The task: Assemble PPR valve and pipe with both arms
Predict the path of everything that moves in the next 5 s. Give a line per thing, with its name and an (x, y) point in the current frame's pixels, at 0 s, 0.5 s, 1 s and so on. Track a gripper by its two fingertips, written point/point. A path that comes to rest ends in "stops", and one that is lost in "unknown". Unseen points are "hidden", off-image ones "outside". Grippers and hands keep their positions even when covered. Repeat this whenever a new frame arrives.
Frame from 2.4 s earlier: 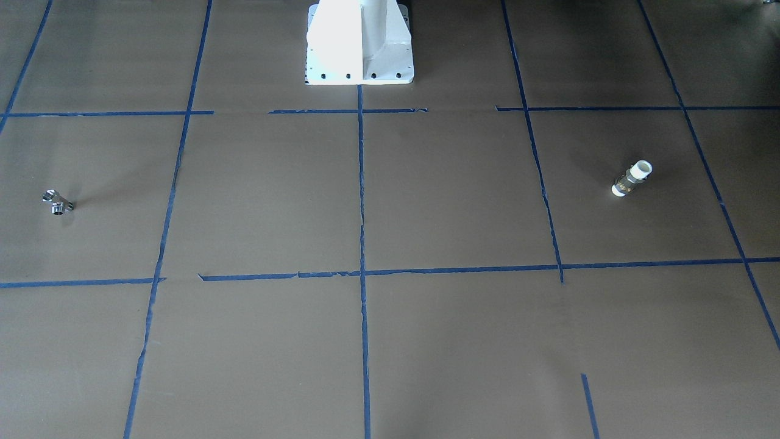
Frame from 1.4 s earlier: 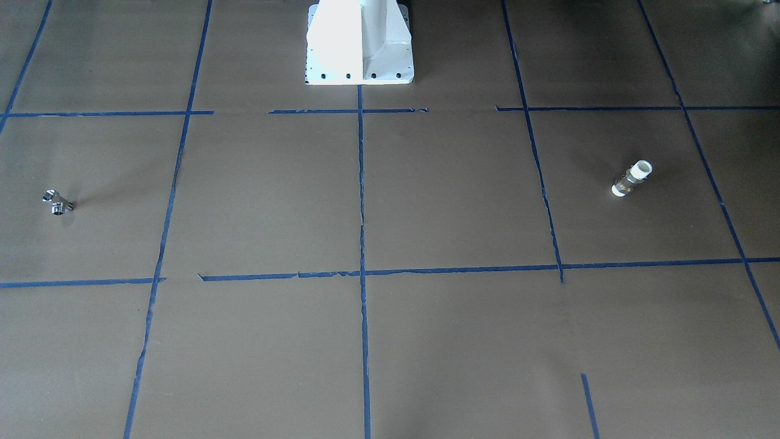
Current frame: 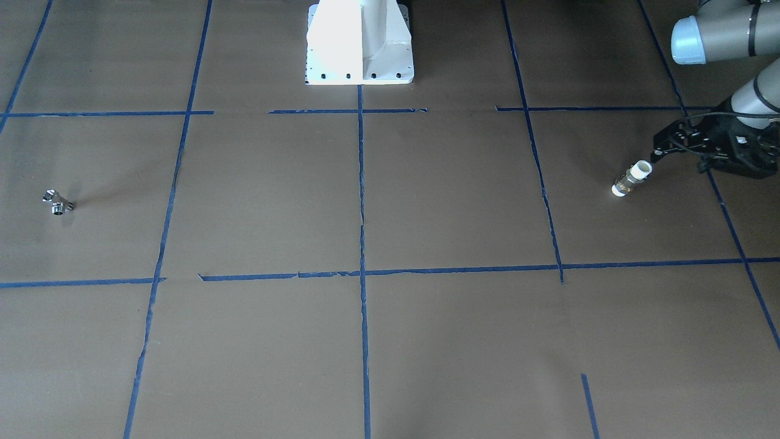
white PPR pipe fitting: (631, 178) (631, 178) (631, 178) (631, 178) (631, 178) (631, 178) (619, 179) (569, 178) (519, 176) (462, 182) (397, 194)
robot's left gripper: (697, 170)/(654, 160) (675, 169)/(632, 162) (665, 171)/(623, 164) (658, 173)/(616, 165) (655, 174)/(618, 168) (645, 174)/(625, 171) (643, 173)/(623, 170) (619, 175)/(599, 172) (521, 170)/(501, 167) (432, 174)/(411, 174) (382, 188)/(361, 189)

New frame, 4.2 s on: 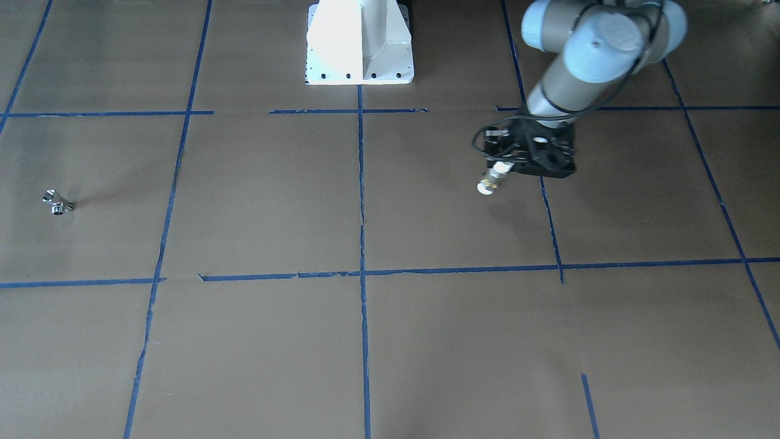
white PPR pipe fitting: (495, 176) (430, 188) (364, 200) (361, 197) (360, 193) stops
robot's left gripper: (474, 166)/(453, 164) (401, 183)/(380, 183) (373, 188)/(351, 189) (369, 183)/(348, 185) (370, 183)/(349, 185) (370, 183)/(350, 185) (369, 180)/(349, 182) (368, 178)/(348, 181) (371, 177)/(344, 180) (378, 170)/(340, 173) (388, 156)/(346, 157)

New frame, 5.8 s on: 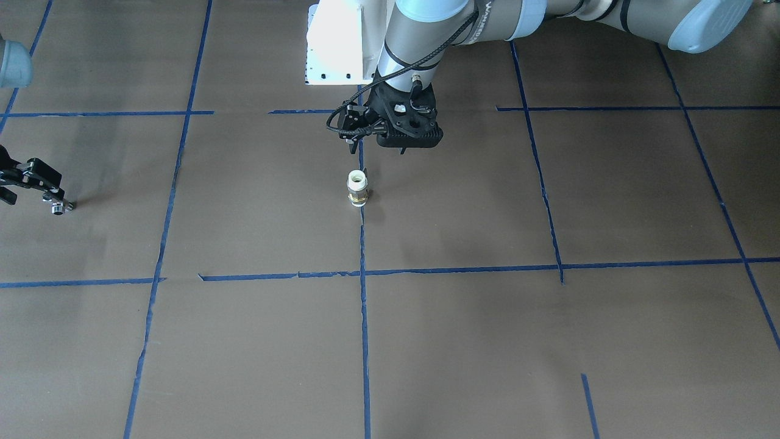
chrome metal valve: (57, 202) (57, 202) (57, 202) (58, 202) (59, 202) (80, 198) (163, 187) (246, 176) (317, 168) (337, 170) (354, 172)
robot's left gripper: (397, 151)/(353, 151) (398, 151)/(353, 150) (399, 151)/(355, 150) (400, 151)/(355, 150) (400, 151)/(355, 150) (400, 150)/(355, 149) (422, 152)/(378, 151) (457, 166)/(417, 164) (470, 170)/(431, 169) stops
robot's right gripper: (61, 198)/(16, 202) (69, 199)/(26, 202) (75, 199)/(33, 202) (76, 200)/(38, 202) (72, 201)/(47, 203) (71, 199)/(57, 201) (116, 206)/(103, 206) (246, 193)/(233, 190) (327, 169)/(314, 165) (354, 177)/(341, 172) (362, 172)/(350, 168)

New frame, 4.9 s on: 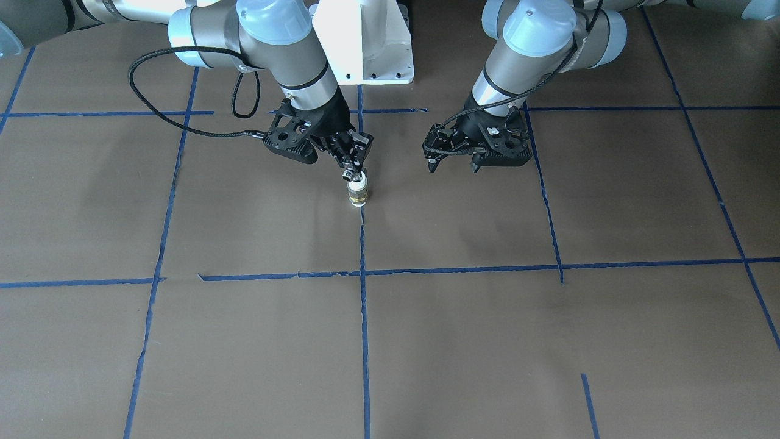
robot's left gripper: (470, 170)/(431, 170) (470, 170)/(431, 169) (470, 170)/(431, 169) (470, 169)/(431, 169) (470, 169)/(431, 169) (470, 169)/(431, 169) (470, 169)/(431, 169) (470, 169)/(430, 168) (472, 169)/(432, 168) (495, 172)/(456, 171) (546, 178)/(505, 175)
robot's right gripper: (362, 173)/(349, 168) (363, 170)/(351, 166) (362, 171)/(350, 167) (362, 171)/(350, 167) (363, 171)/(350, 167) (362, 172)/(350, 168) (362, 175)/(349, 171) (368, 176)/(343, 167) (371, 174)/(337, 162) (316, 175)/(277, 164) (200, 196)/(154, 191)

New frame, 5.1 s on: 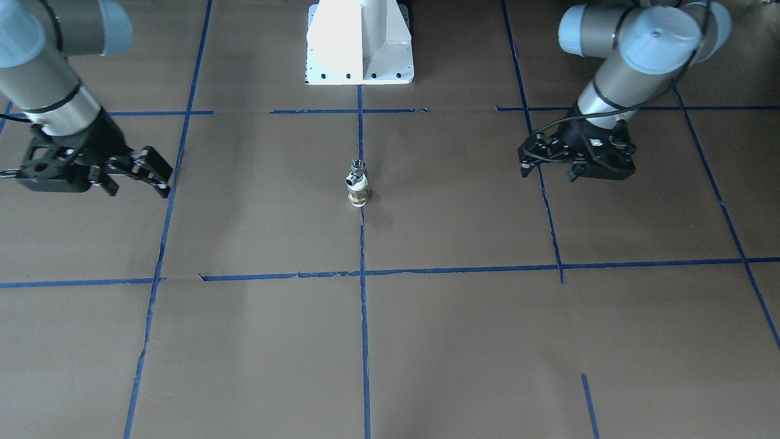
robot's left gripper: (561, 179)/(519, 175) (657, 172)/(613, 160) (773, 146)/(725, 131) outside/(773, 111) outside/(775, 113) outside/(777, 123) outside/(778, 125) stops
robot's right gripper: (179, 197)/(131, 194) (56, 185)/(5, 188) outside outside outside outside outside outside outside outside outside

